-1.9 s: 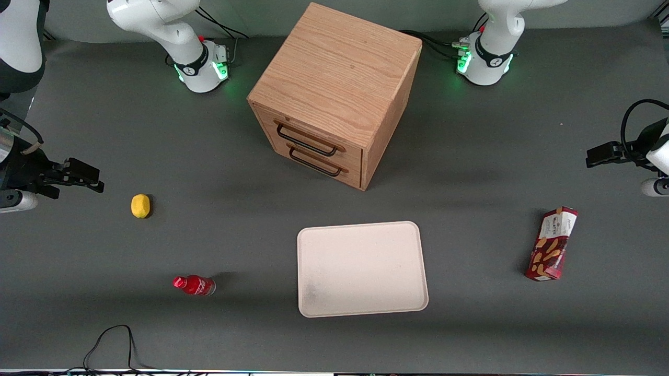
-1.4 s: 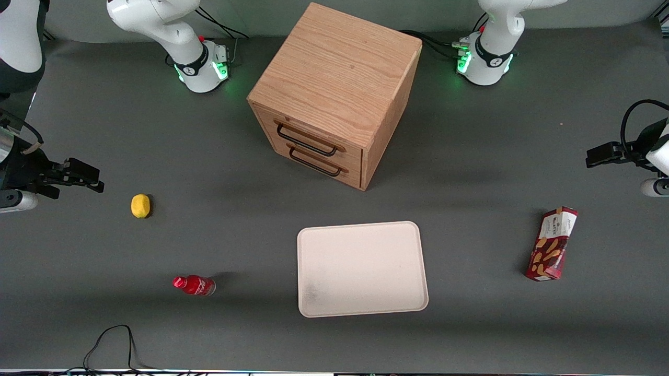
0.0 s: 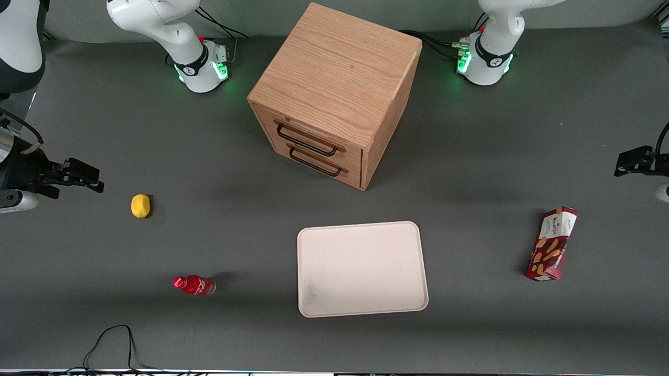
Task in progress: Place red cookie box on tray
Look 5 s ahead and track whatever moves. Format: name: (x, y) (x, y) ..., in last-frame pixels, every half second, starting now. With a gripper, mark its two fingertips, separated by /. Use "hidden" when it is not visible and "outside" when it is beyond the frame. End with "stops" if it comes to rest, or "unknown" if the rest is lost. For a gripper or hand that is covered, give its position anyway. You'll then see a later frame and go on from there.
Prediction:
red cookie box: (552, 243) (552, 243) (552, 243) (552, 243) (552, 243) (552, 243) (552, 243) (552, 243) (553, 243) (574, 233) (610, 200)
gripper: (617, 173)/(664, 188) (619, 175)/(667, 192) (602, 183)/(644, 201) (569, 221)/(603, 237) (550, 234)/(579, 249) (545, 236)/(573, 250) (545, 236)/(571, 249) (553, 241)/(559, 244) (556, 242)/(557, 243) (578, 232)/(579, 233) (616, 197)/(617, 197)

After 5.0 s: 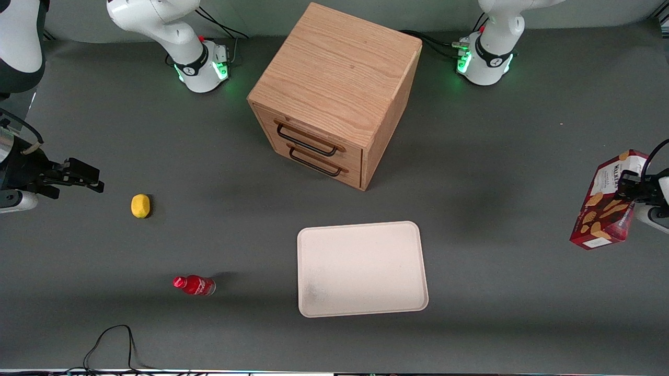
red cookie box: (610, 200) (590, 206) (518, 236) (457, 257) (427, 263) (417, 263) stops
gripper: (615, 197)/(616, 198) (600, 200)/(601, 201) (516, 232)/(517, 233) (452, 255)/(453, 255) (430, 262)/(431, 262) (414, 256)/(414, 256) (413, 261)/(414, 260) (408, 263)/(421, 260) (402, 266)/(431, 259) (429, 254)/(463, 249) (486, 222)/(525, 220)

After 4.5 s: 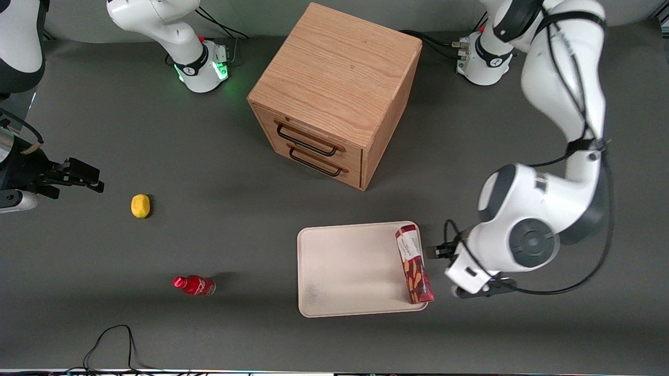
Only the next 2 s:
gripper: (433, 252)/(467, 247) (490, 219)/(529, 217) (540, 177)/(583, 175) (557, 163)/(600, 163) (565, 164)/(608, 163)

